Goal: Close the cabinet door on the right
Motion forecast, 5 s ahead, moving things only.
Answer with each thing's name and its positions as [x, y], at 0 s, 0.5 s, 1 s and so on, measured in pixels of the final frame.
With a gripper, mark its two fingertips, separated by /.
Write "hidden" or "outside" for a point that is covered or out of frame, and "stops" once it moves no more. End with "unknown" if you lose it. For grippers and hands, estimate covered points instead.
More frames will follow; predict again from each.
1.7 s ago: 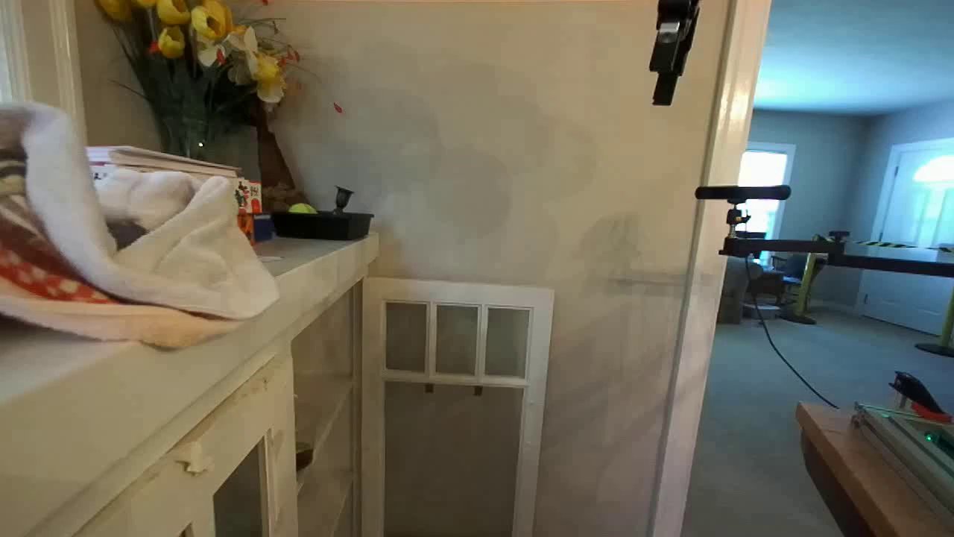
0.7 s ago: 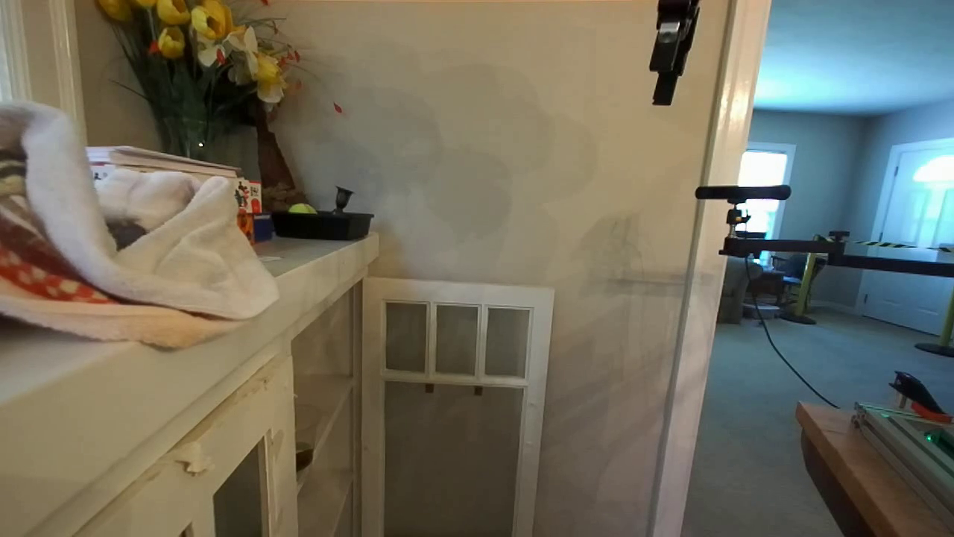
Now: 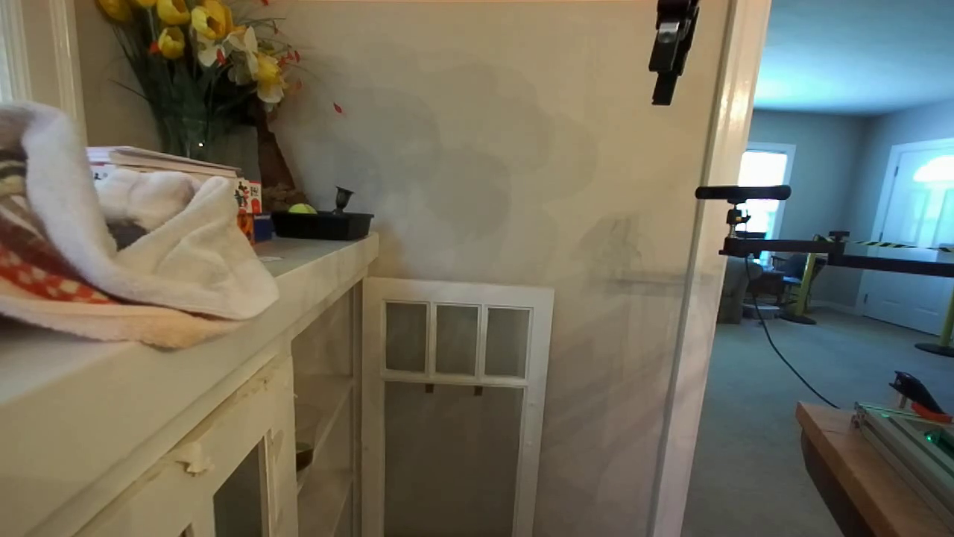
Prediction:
gripper: [660, 104]/[656, 75] [636, 95]/[628, 66] [592, 98]/[574, 74] [561, 120]/[537, 104] [542, 133]/[516, 120] [539, 152]/[508, 143] [525, 181]/[490, 173] [511, 200]/[476, 194] [511, 219]/[476, 216] [511, 237]/[478, 235] [509, 251]/[476, 250]

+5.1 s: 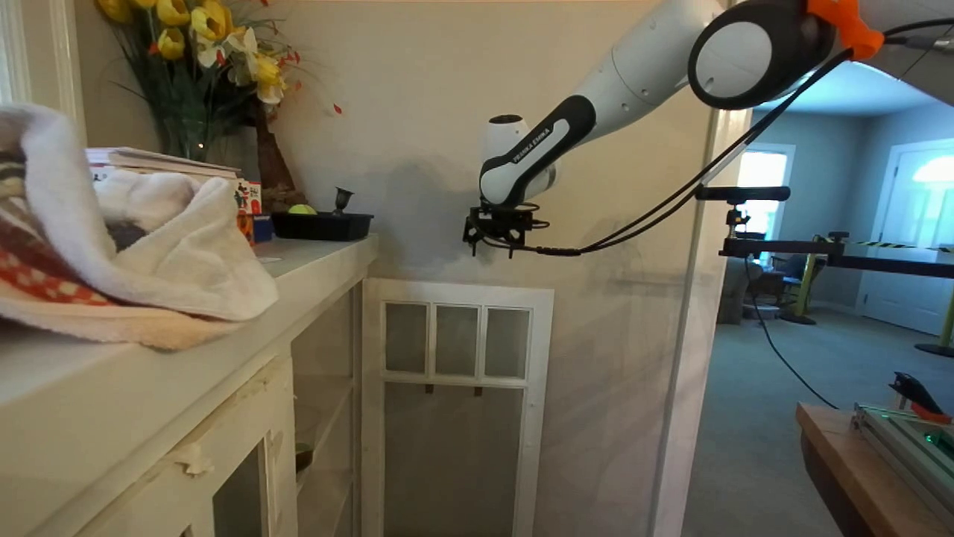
gripper: [510, 255]/[477, 252] [510, 256]/[477, 254] [513, 259]/[483, 257] [508, 270]/[496, 270] [507, 280]/[506, 280] [517, 286]/[517, 286] [525, 285]/[525, 286] [516, 268]/[516, 268] [515, 264]/[515, 264] [524, 282]/[523, 283] [528, 296]/[528, 296]

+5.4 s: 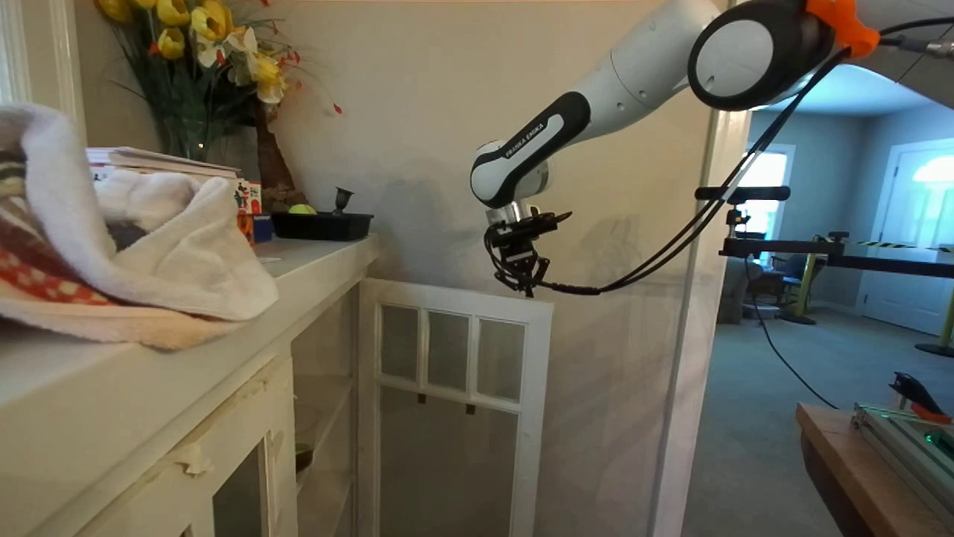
white glass-paned cabinet door: [450, 422] [448, 424] [445, 425] [438, 429] [431, 431] [428, 431] [428, 431] [428, 431] [428, 431] [422, 432] [396, 435]
gripper: [534, 302]/[533, 302] [536, 308]/[536, 309] [517, 314]/[516, 314] [491, 318]/[490, 318] [474, 320]/[473, 320] [474, 290]/[469, 291] [492, 279]/[492, 279] [500, 300]/[500, 300] [494, 317]/[494, 317] [483, 332]/[483, 332] [451, 366]/[450, 366]

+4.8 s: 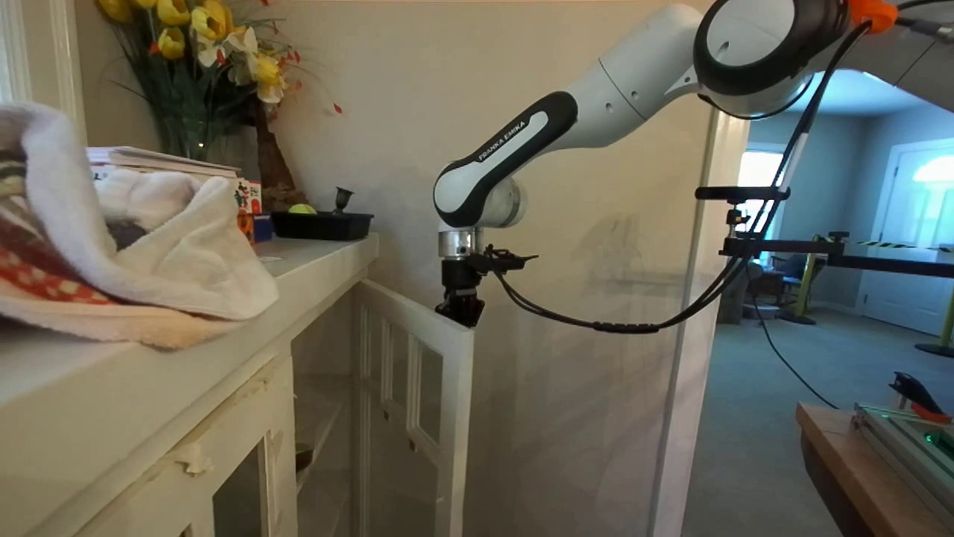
white glass-paned cabinet door: [411, 434] [374, 437] [364, 438] [356, 439] [348, 439] [341, 439] stops
gripper: [464, 350]/[464, 350] [429, 382]/[429, 382] [401, 376]/[401, 376] [377, 376]/[377, 376] [364, 382]/[364, 382] [355, 388]/[355, 388] [352, 389]/[352, 389] [348, 387]/[348, 387] [356, 386]/[356, 387] [387, 359]/[387, 359] [411, 317]/[411, 317]

